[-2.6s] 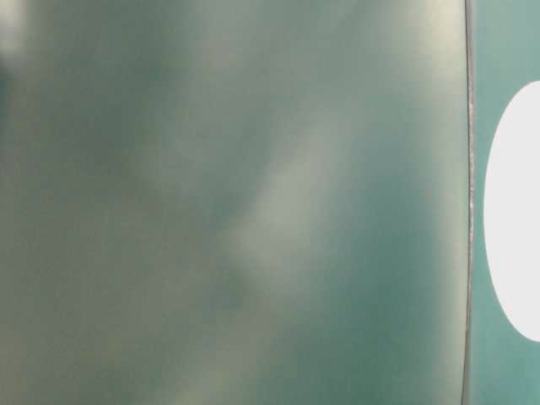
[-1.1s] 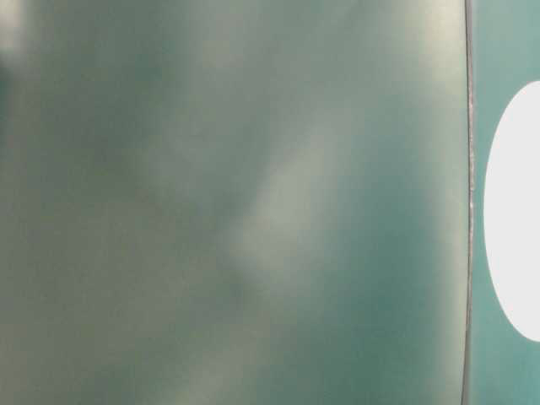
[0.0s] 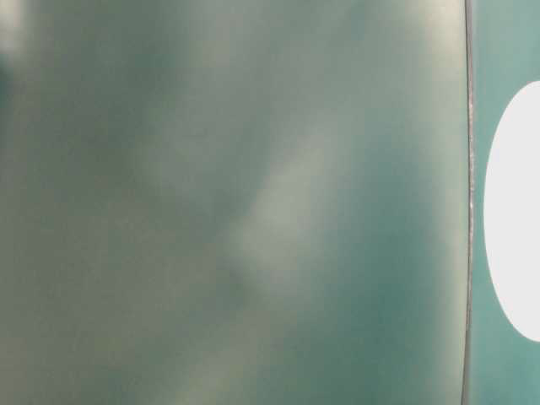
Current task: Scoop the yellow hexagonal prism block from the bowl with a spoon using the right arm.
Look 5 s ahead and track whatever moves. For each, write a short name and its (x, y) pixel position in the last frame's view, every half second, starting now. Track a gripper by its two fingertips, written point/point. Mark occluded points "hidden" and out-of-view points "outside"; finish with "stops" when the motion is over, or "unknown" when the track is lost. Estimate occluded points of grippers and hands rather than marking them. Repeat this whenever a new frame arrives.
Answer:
red plastic spoon: hidden hidden (476, 43) (464, 61) (488, 104) (513, 107) (519, 124) (523, 145) (526, 166) (516, 186) (518, 192)
black robot gripper: outside outside outside (423, 19)/(419, 25) (442, 68)/(438, 73) (487, 85)/(482, 90) (503, 105)/(498, 110) (513, 128)/(508, 133) (523, 151)/(517, 156) (512, 171)/(507, 173) (517, 174)/(511, 176)

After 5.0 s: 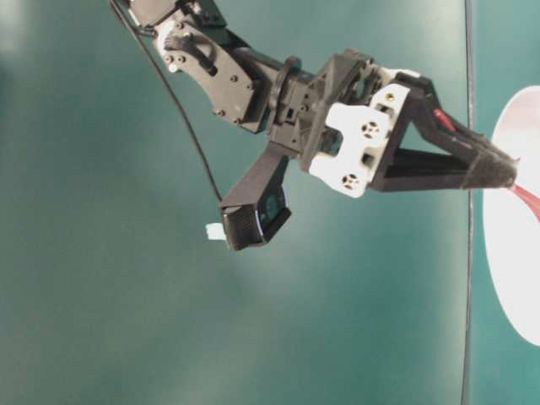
red plastic spoon: (518, 192) (510, 196) (458, 166) (405, 136) (360, 92) hidden hidden hidden hidden hidden hidden
black robot gripper: (516, 175)/(510, 176) (524, 161)/(515, 158) (467, 116)/(459, 117) (410, 71)/(401, 76) (363, 13)/(354, 19) outside outside outside outside outside outside

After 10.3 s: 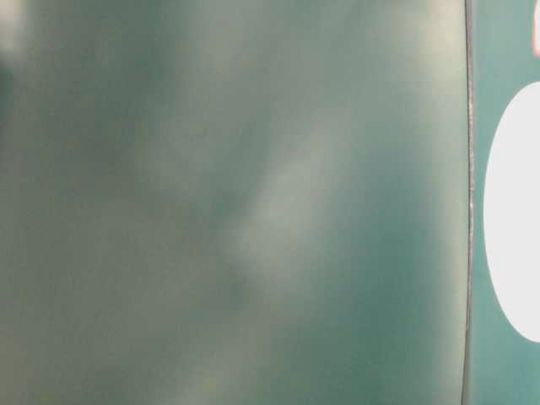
red plastic spoon: (537, 29) (464, 30) (388, 34) (420, 41) (467, 61) (486, 87) (495, 111) (509, 113) (515, 130) (520, 151) (509, 185)
black robot gripper: outside outside outside outside (431, 24)/(424, 37) (458, 67)/(453, 78) (473, 97)/(468, 105) (495, 103)/(491, 111) (505, 122)/(500, 128) (512, 144)/(507, 149) (496, 178)/(492, 179)

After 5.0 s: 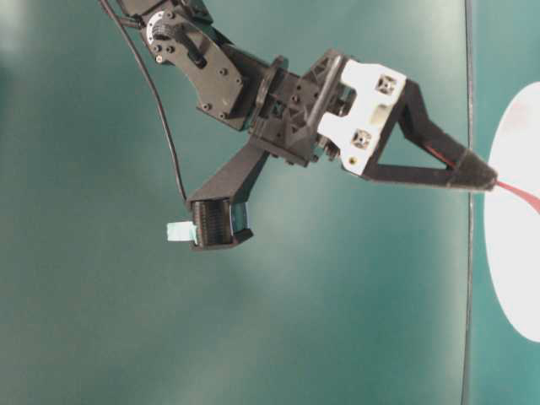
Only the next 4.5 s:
red plastic spoon: (508, 187) (508, 195) (507, 194) (503, 182) (467, 174) (431, 165) (401, 161) (373, 161) (347, 174) (312, 186)
yellow hexagonal prism block: hidden hidden hidden (538, 271) (491, 249) (443, 227) (408, 219) (377, 220) (348, 234) (311, 242)
black robot gripper: (495, 181)/(491, 181) (496, 187)/(492, 188) (495, 184)/(491, 187) (491, 166)/(487, 172) (450, 144)/(445, 150) (408, 121)/(403, 128) (377, 113)/(371, 120) (350, 112)/(343, 118) (327, 126)/(321, 132) (297, 139)/(290, 144)

